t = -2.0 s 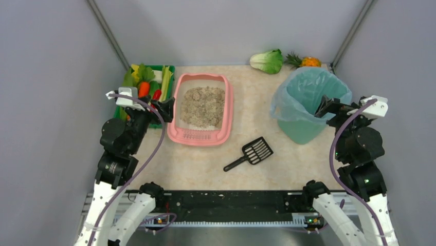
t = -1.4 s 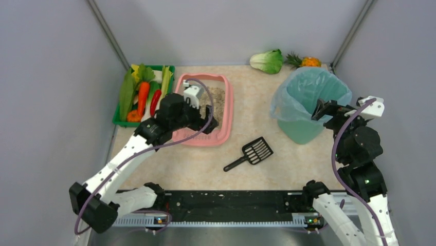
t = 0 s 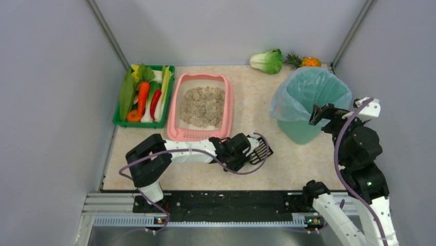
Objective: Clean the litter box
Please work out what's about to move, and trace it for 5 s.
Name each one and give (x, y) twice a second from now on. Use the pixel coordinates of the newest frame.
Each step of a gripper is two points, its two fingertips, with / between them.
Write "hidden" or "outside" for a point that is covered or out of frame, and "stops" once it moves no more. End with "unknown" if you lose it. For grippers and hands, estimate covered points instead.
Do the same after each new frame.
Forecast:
black slotted litter scoop: (251, 153) (250, 153) (252, 131) (239, 122) (238, 122) (236, 124) (233, 121) stops
robot's left gripper: (232, 160)/(239, 168) (235, 163)/(237, 166) (235, 143)/(238, 147) (218, 134)/(222, 138) (217, 133)/(220, 137) (218, 134)/(220, 138) (208, 123)/(220, 137) (209, 125)/(219, 136) (214, 127)/(219, 134) stops
robot's right gripper: (315, 103)/(340, 108) (315, 104)/(341, 108) (302, 102)/(326, 103) (272, 103)/(288, 100) (253, 111)/(263, 109) (249, 118)/(251, 118) (247, 117)/(247, 117) stops

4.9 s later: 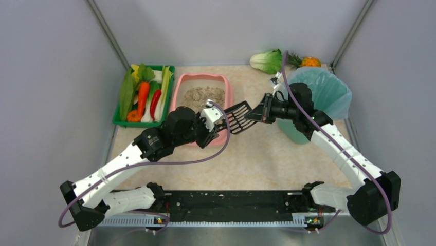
black slotted litter scoop: (231, 121) (225, 117) (209, 108) (206, 109) (204, 110) (203, 111) (198, 110) (196, 111) (194, 111) (192, 112) (190, 115)
green bin with blue liner: (310, 105) (310, 105) (310, 105) (310, 105) (299, 105) (277, 109) (263, 107) (258, 105) stops
robot's left gripper: (215, 129)/(218, 134) (208, 126)/(212, 130) (195, 121)/(199, 124) (192, 123)/(196, 125) (190, 124)/(195, 126) (190, 125)/(195, 127) (185, 125)/(190, 127) (183, 125)/(188, 127) (183, 122)/(188, 124) (180, 121)/(185, 123) (176, 125)/(181, 127)
robot's right gripper: (245, 117)/(245, 117) (246, 109)/(256, 110) (302, 83)/(324, 87) (333, 103)/(351, 109) (334, 106)/(334, 106) (309, 104)/(309, 104) (294, 100)/(294, 100) (284, 99)/(292, 101) (294, 88)/(313, 92) (300, 90)/(320, 94) (303, 87)/(323, 92)

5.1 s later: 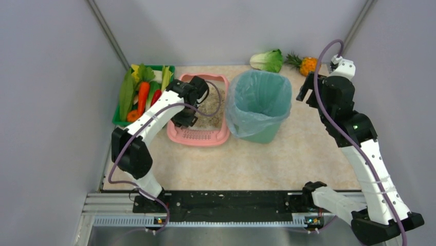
black slotted litter scoop: (190, 115) (193, 117) (196, 118) (200, 118) (204, 119) (206, 118) (206, 113) (203, 109) (198, 106) (193, 100) (192, 98)
beige litter clumps: (205, 108) (205, 108) (205, 108) (207, 108) (208, 108) (209, 107) (208, 105) (205, 104) (201, 101) (196, 93) (196, 92)
robot's left gripper: (176, 125)/(181, 127) (182, 125)/(186, 128) (185, 130)/(189, 132) (191, 126)/(195, 128) (194, 129)/(199, 130) (199, 127)/(203, 128) (201, 125)/(205, 126) (196, 122)/(200, 122) (191, 119)/(195, 120) (188, 115)/(192, 116) (185, 114)/(189, 115)
robot's right gripper: (302, 87)/(323, 92) (304, 86)/(325, 92) (307, 84)/(328, 90) (308, 84)/(328, 91) (309, 83)/(330, 89) (312, 82)/(332, 88) (313, 83)/(334, 90) (314, 83)/(334, 90) (315, 84)/(336, 91) (312, 84)/(332, 90) (311, 85)/(331, 91)

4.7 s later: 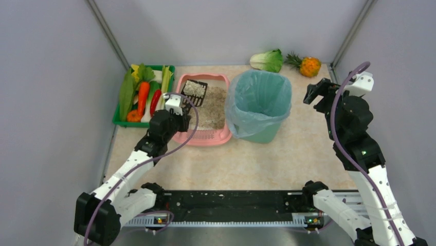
black slotted litter scoop: (191, 98) (192, 98) (193, 98) (194, 99) (195, 101) (197, 104) (194, 101) (194, 102) (194, 84) (213, 81) (238, 84)
beige litter clumps: (194, 90) (196, 93) (199, 95) (201, 98) (200, 100) (199, 102) (196, 101) (194, 102) (197, 83) (217, 80) (243, 84)
robot's left gripper: (186, 114)/(190, 115) (188, 114)/(193, 115) (184, 113)/(188, 115) (187, 114)/(192, 116) (192, 118)/(196, 119) (193, 121)/(197, 121) (188, 118)/(192, 119) (186, 118)/(191, 119) (182, 104)/(187, 105) (197, 86)/(201, 89) (222, 96)/(226, 100)
robot's right gripper: (310, 84)/(330, 91) (311, 86)/(332, 92) (313, 87)/(333, 93) (313, 88)/(334, 93) (313, 88)/(333, 93) (312, 89)/(333, 94) (311, 89)/(332, 94) (311, 88)/(332, 94) (311, 90)/(333, 95) (315, 91)/(337, 97) (318, 93)/(340, 99)

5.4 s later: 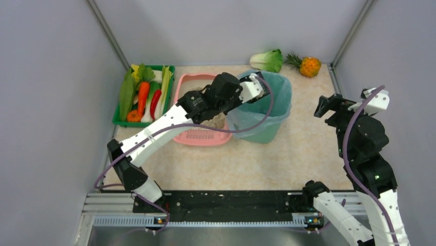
black slotted litter scoop: (250, 90) (251, 87) (258, 91) (259, 90) (250, 81) (226, 70) (205, 84) (199, 109) (197, 119) (196, 121) (193, 122)
robot's left gripper: (230, 96)/(233, 101) (233, 90)/(234, 96) (241, 90)/(240, 94) (241, 87)/(240, 92) (232, 84)/(233, 90) (208, 80)/(212, 85) (186, 99)/(191, 102) (187, 122)/(192, 123) (189, 129)/(193, 131) stops

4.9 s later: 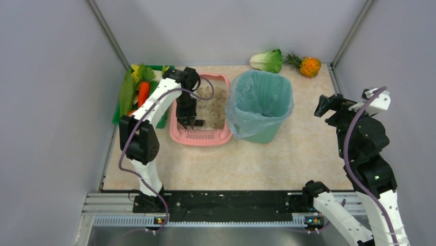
black slotted litter scoop: (193, 122) (193, 123) (192, 120) (192, 116) (193, 114) (193, 111) (193, 107) stops
robot's left gripper: (187, 128)/(192, 128) (187, 129)/(192, 129) (187, 128)/(192, 128) (188, 126)/(193, 126) (189, 125)/(194, 125) (189, 123)/(194, 124) (189, 121)/(194, 121) (189, 117)/(193, 116) (188, 119)/(192, 119) stops

